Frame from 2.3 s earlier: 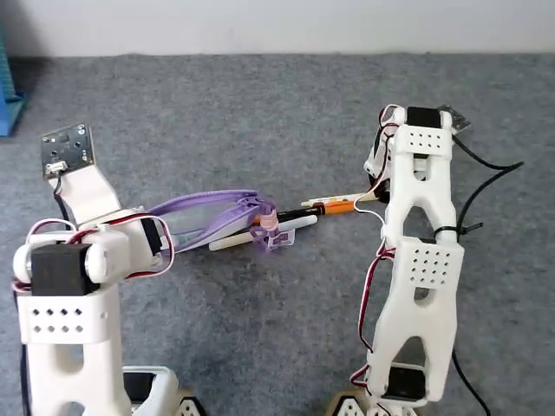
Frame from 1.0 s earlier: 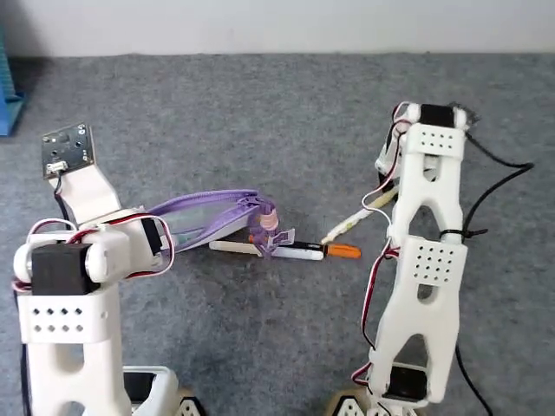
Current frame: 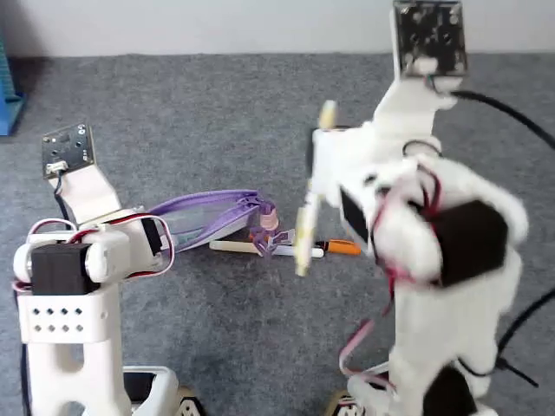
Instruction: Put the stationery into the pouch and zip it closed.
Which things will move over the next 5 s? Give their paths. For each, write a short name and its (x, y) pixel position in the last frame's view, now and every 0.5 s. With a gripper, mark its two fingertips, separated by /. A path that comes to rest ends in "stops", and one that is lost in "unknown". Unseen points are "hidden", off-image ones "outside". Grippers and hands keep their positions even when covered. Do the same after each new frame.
pale yellow pen: (314, 188) (207, 153) (175, 138) (198, 165) (220, 192) (217, 209) (224, 195) (228, 184) (185, 237) (188, 230) (187, 231)
right gripper: (314, 133)/(338, 129) (199, 101)/(227, 89) (156, 88)/(178, 76) (183, 130)/(205, 117) (211, 173)/(232, 157) (239, 188)/(250, 175) (254, 163)/(263, 154) (244, 139)/(260, 132) (197, 193)/(222, 179) (258, 177)/(267, 174) (237, 190)/(245, 186)

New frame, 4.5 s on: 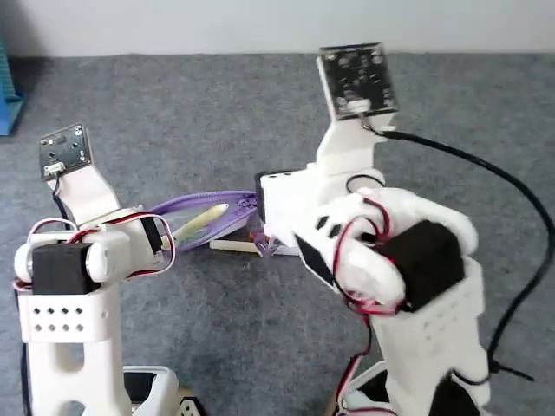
translucent pouch with purple zipper: (205, 222) (205, 222) (205, 222) (205, 225) (204, 222) (204, 221) (202, 220) (201, 218) (178, 221) (163, 221) (153, 211)
pale yellow pen: (188, 230) (187, 231) (186, 232) (184, 232) (188, 230) (187, 230) (185, 229) (182, 228) (174, 226) (164, 222) (155, 205)
left gripper: (160, 246)/(156, 238) (160, 246)/(156, 238) (160, 246)/(156, 238) (160, 246)/(157, 238) (160, 246)/(157, 238) (160, 246)/(157, 239) (160, 247)/(157, 239) (160, 247)/(157, 239) (142, 250)/(138, 242) (126, 247)/(121, 239) (111, 234)/(106, 226)
right gripper: (258, 177)/(267, 174) (237, 190)/(245, 186) (217, 203)/(223, 197) (214, 216)/(219, 209) (226, 208)/(232, 201) (222, 210)/(227, 203) (213, 212)/(219, 205) (205, 214)/(211, 207) (268, 205)/(275, 200) (314, 211)/(322, 209) (323, 215)/(332, 213)

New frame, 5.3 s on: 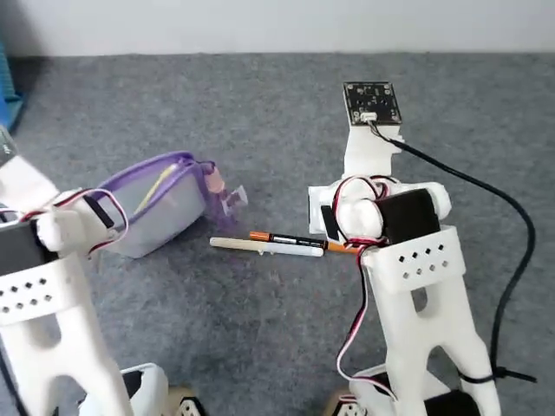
translucent pouch with purple zipper: (154, 205) (137, 200) (122, 194) (122, 194) (122, 194) (126, 195) (137, 197) (151, 199) (164, 202) (170, 203) (170, 203)
pale yellow pen: (154, 191) (133, 183) (111, 179) (111, 179) (111, 179) (116, 180) (131, 183) (150, 189) (169, 194) (176, 196) (176, 196)
orange and black marker: (304, 243) (304, 243) (305, 241) (308, 239) (330, 248) (356, 246) hidden hidden hidden (366, 230) (366, 230)
white and cream pen: (266, 248) (266, 248) (269, 245) (277, 236) (306, 236) (340, 230) (345, 226) (336, 227) (326, 228) stops
left gripper: (110, 228)/(106, 220) (96, 225)/(92, 218) (83, 227)/(79, 219) (83, 227)/(79, 219) (83, 227)/(79, 219) (90, 226)/(85, 218) (103, 224)/(98, 216) (118, 223)/(114, 215) (134, 221)/(129, 214) (140, 221)/(135, 213) (140, 221)/(135, 213)
right gripper: (323, 215)/(332, 213) (310, 242)/(320, 237) (288, 247)/(300, 234) (285, 245)/(299, 228) (304, 243)/(320, 229) (335, 237)/(352, 224) (334, 214)/(351, 203) (315, 183)/(329, 175) (296, 151)/(306, 147) (280, 122)/(290, 119) (325, 167)/(341, 163)

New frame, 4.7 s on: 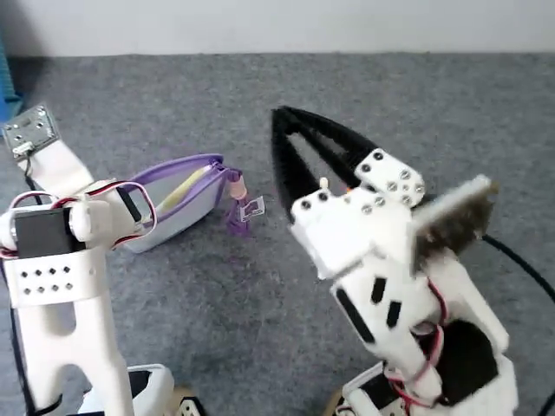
pale yellow pen: (176, 196) (176, 196) (176, 196) (176, 196) (176, 196) (176, 196) (176, 196) (176, 197) (176, 199) hidden (175, 212)
orange and black marker: (366, 230) (366, 230) (366, 230) (364, 231) (357, 230) (349, 206) (237, 161) (157, 153) (162, 199) (165, 219) hidden
right gripper: (275, 111)/(284, 107) (359, 204)/(378, 199) (351, 206)/(370, 202) (344, 208)/(361, 205) (340, 203)/(353, 199) (331, 172)/(344, 168) (219, 130)/(238, 121) (141, 130)/(163, 120) (153, 189)/(174, 178) (190, 189)/(224, 171) (295, 141)/(326, 139)

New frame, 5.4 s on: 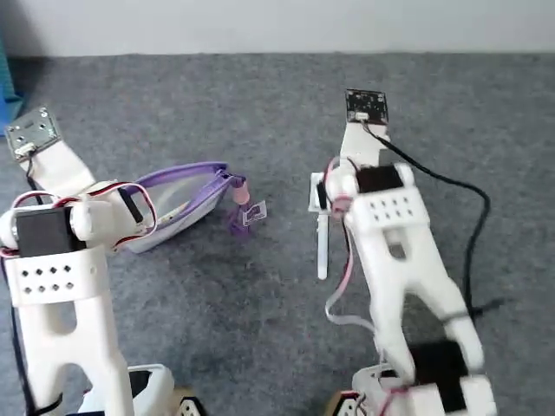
white and cream pen: (323, 228) (322, 227) (321, 226) (312, 218) (266, 180) (195, 118) (165, 133) (182, 170) hidden (179, 202) (177, 210)
right gripper: (317, 196)/(345, 192) (316, 194)/(339, 192) (316, 192)/(333, 191) (305, 181)/(321, 180) (255, 140)/(273, 136) (180, 79)/(205, 72) (145, 97)/(169, 90) (167, 180)/(188, 170) (200, 208)/(222, 195) (251, 200)/(273, 188) (244, 211)/(266, 194)

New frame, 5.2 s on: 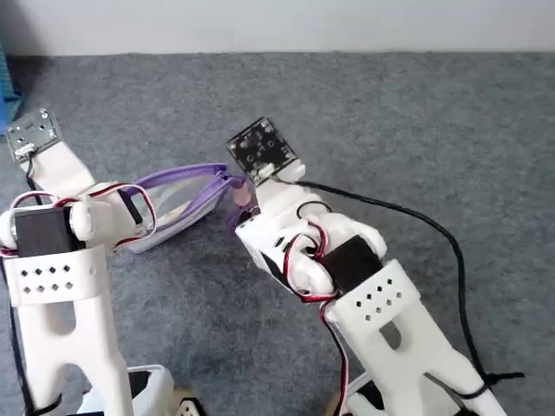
translucent pouch with purple zipper: (173, 205) (173, 205) (173, 205) (173, 205) (173, 205) (194, 200) (221, 194) (258, 183) (300, 182) (331, 187) (353, 184)
pale yellow pen: (175, 212) (175, 212) (175, 212) (175, 212) (175, 212) (193, 206) (215, 199) (233, 192) hidden hidden hidden
white and cream pen: (176, 213) (176, 213) (176, 213) (176, 213) (176, 213) (192, 210) (211, 207) (245, 195) hidden hidden hidden
left gripper: (140, 223)/(136, 215) (140, 223)/(136, 215) (140, 223)/(136, 215) (140, 223)/(136, 215) (140, 223)/(136, 215) (171, 207)/(167, 199) (210, 188)/(206, 179) (269, 178)/(266, 169) (316, 170)/(314, 162) (328, 167)/(328, 159) (300, 220)/(300, 212)
right gripper: (241, 216)/(264, 196) (233, 204)/(258, 185) (226, 200)/(248, 183) (240, 192)/(251, 183) (232, 197)/(244, 188) (244, 215)/(255, 206) (261, 236)/(272, 227) (277, 260)/(290, 251) (296, 257)/(311, 250) (316, 243)/(333, 237) (339, 216)/(353, 211)

